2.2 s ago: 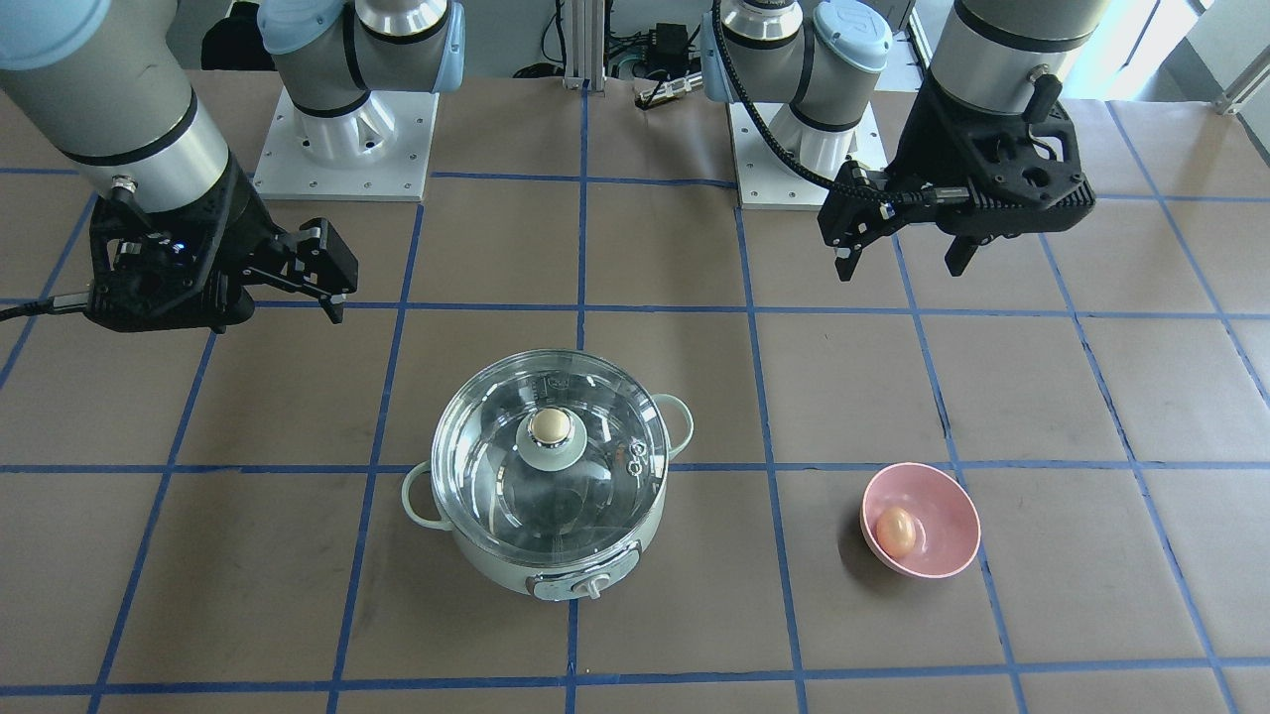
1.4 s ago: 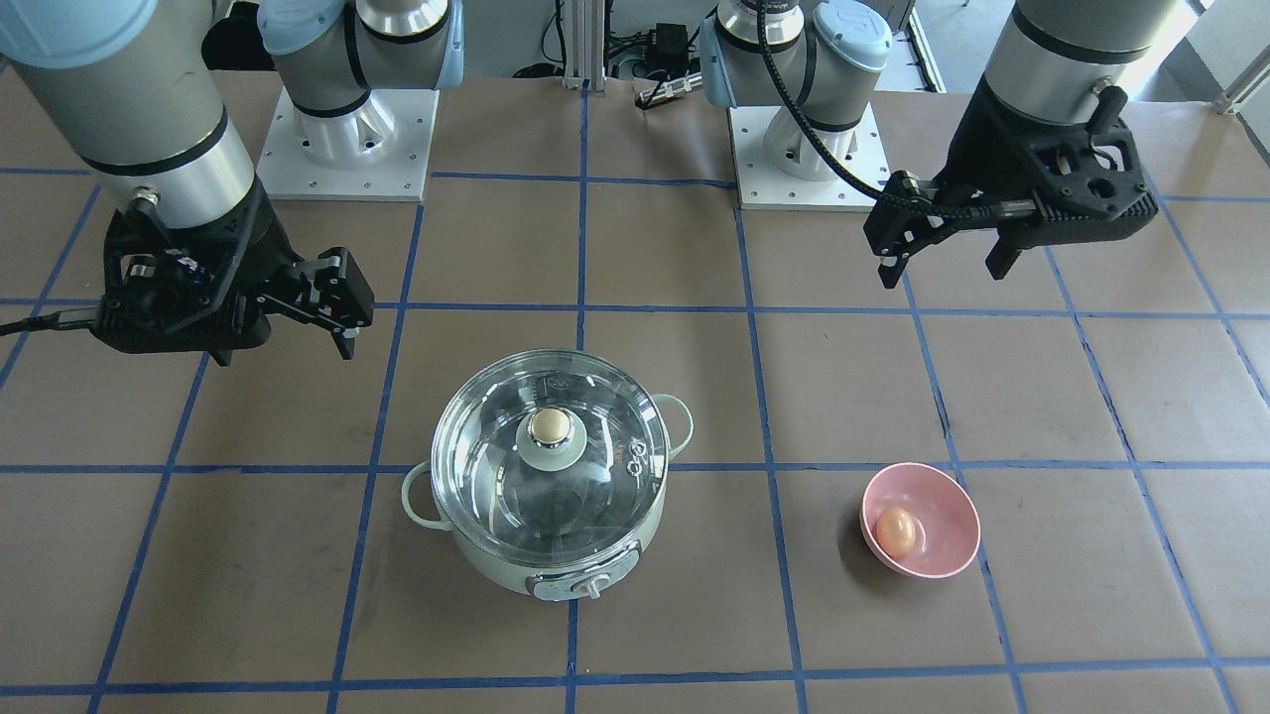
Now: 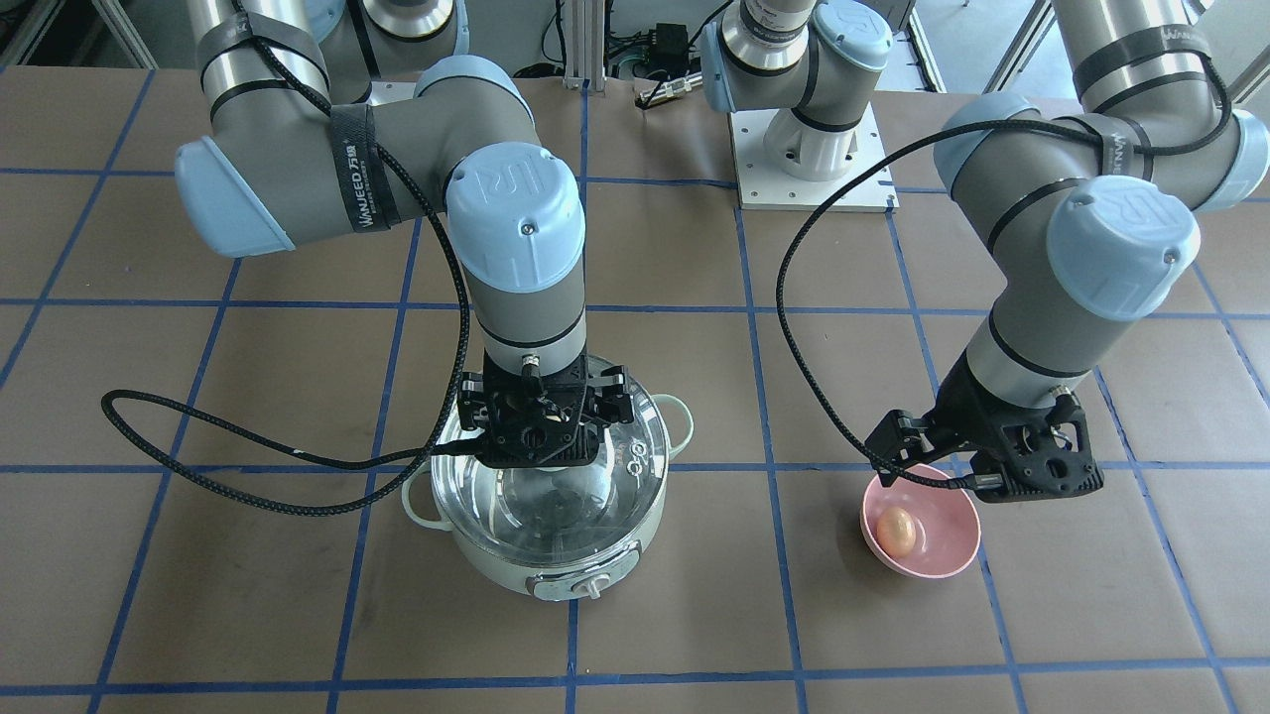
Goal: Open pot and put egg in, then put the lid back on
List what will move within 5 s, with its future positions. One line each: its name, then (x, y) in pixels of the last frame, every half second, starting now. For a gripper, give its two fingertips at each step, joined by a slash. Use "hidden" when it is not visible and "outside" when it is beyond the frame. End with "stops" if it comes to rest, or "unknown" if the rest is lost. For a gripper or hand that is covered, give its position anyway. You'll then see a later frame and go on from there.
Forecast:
glass pot lid: (550, 452) (551, 452) (553, 452) (489, 438) (363, 411) (284, 415) (244, 415) (244, 413) stops
robot's left gripper: (973, 470)/(888, 479) (978, 498)/(897, 502) (987, 523)/(910, 526) (969, 530)/(896, 534) (954, 521)/(884, 526) (940, 516)/(875, 521) (937, 521)/(873, 527) (934, 528)/(876, 533) (921, 532)/(887, 534) stops
robot's right gripper: (595, 440)/(505, 442) (592, 437)/(514, 438) (587, 434)/(540, 434) (536, 396)/(485, 398) (395, 377)/(338, 382) (297, 382)/(236, 388) (268, 380)/(206, 388) (269, 380)/(207, 387) stops

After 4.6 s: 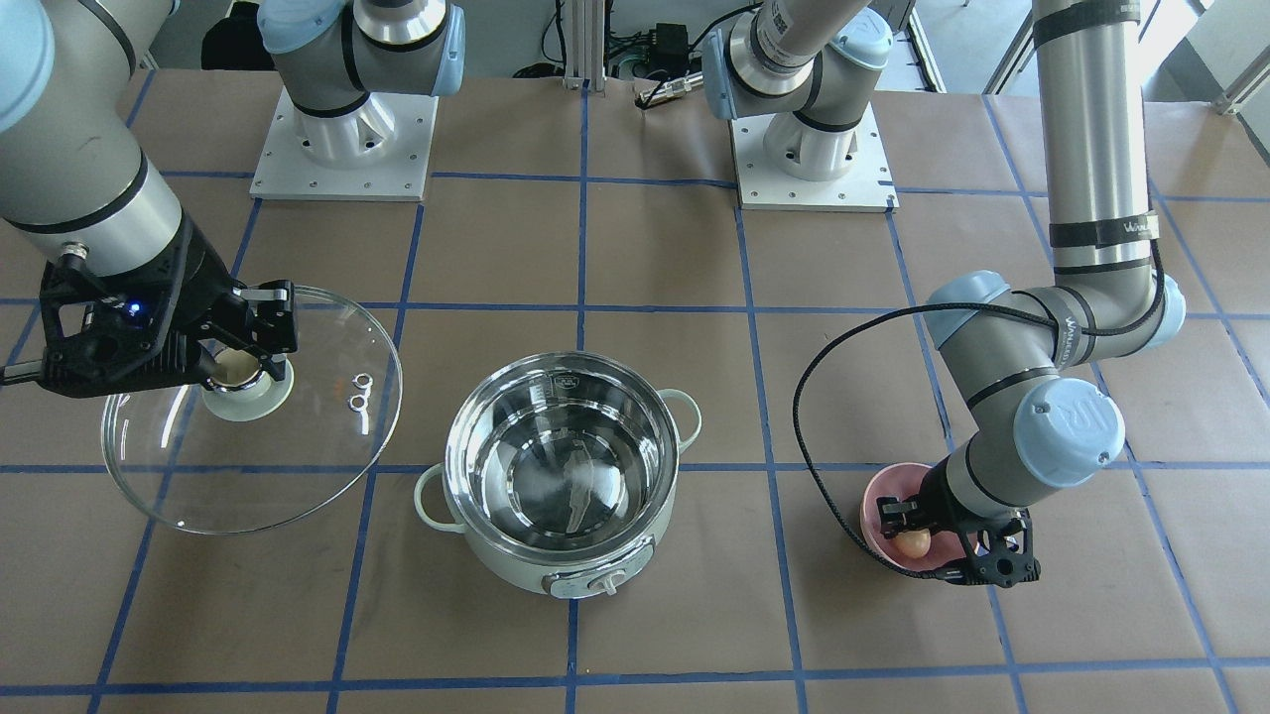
brown egg: (911, 539) (919, 537) (906, 513) (872, 470) (773, 483) (675, 496) (579, 507) (575, 497) (571, 487) stops
robot's left gripper: (922, 532)/(888, 535) (926, 531)/(892, 533) (952, 518)/(916, 521) (880, 467)/(838, 466) (715, 431)/(670, 427) (614, 454)/(571, 449) (602, 467)/(562, 465) (599, 473)/(560, 471) (595, 478)/(556, 478) stops

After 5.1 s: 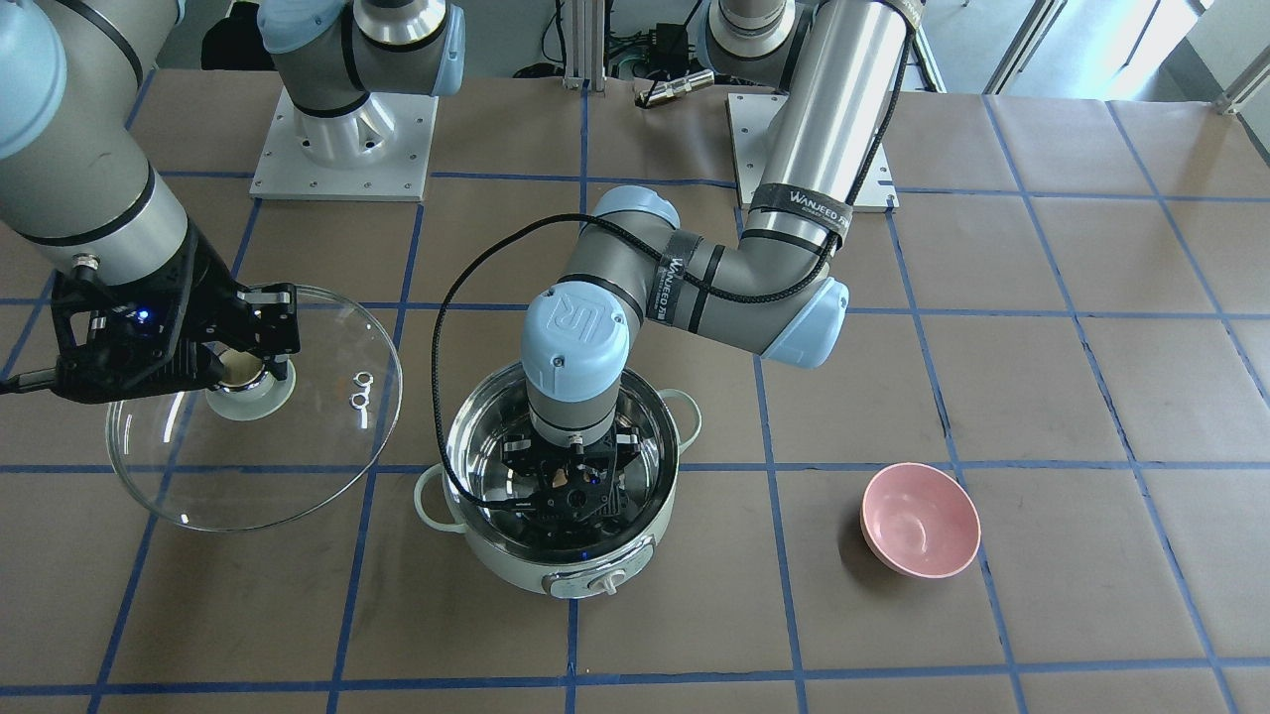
glass pot lid: (254, 407) (254, 407) (254, 407) (254, 407) (254, 407) (253, 408) (286, 410) (407, 415) (515, 437) (546, 450) (554, 454)
brown egg: (566, 480) (564, 479) (558, 482) (546, 490) (534, 498) (516, 500) (502, 500) stops
robot's left gripper: (589, 480)/(551, 483) (587, 481)/(548, 485) (588, 483)/(547, 487) (596, 481)/(539, 486) (600, 478)/(528, 483) (615, 455)/(525, 454) (781, 418)/(681, 414) (941, 362)/(838, 360) (999, 321)/(895, 322) (968, 301)/(869, 305) (938, 291)/(838, 296)
robot's right gripper: (277, 375)/(218, 383) (277, 375)/(218, 384) (278, 375)/(218, 384) (279, 375)/(219, 383) (279, 374)/(219, 383) (278, 374)/(218, 383) (291, 374)/(230, 383) (433, 377)/(377, 386) (542, 402)/(490, 409) (571, 421)/(522, 428) (578, 432)/(530, 440)

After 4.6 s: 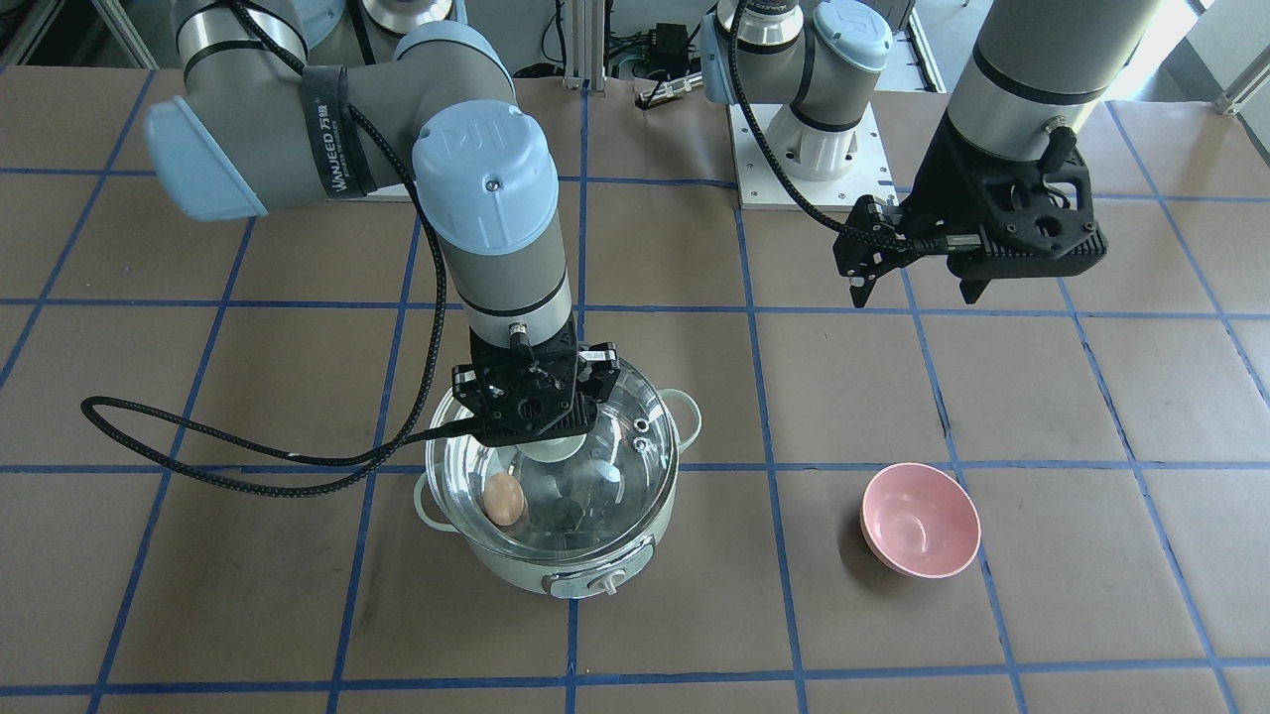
robot's left gripper: (959, 297)/(859, 302) (937, 291)/(837, 296) stops
robot's right gripper: (573, 424)/(524, 431) (579, 434)/(531, 441) (581, 438)/(533, 445) (581, 438)/(534, 445) (578, 429)/(531, 436) (578, 422)/(531, 429) (578, 420)/(531, 426) (579, 417)/(531, 423) (583, 427)/(537, 435) (588, 431)/(542, 438) (599, 422)/(519, 435)

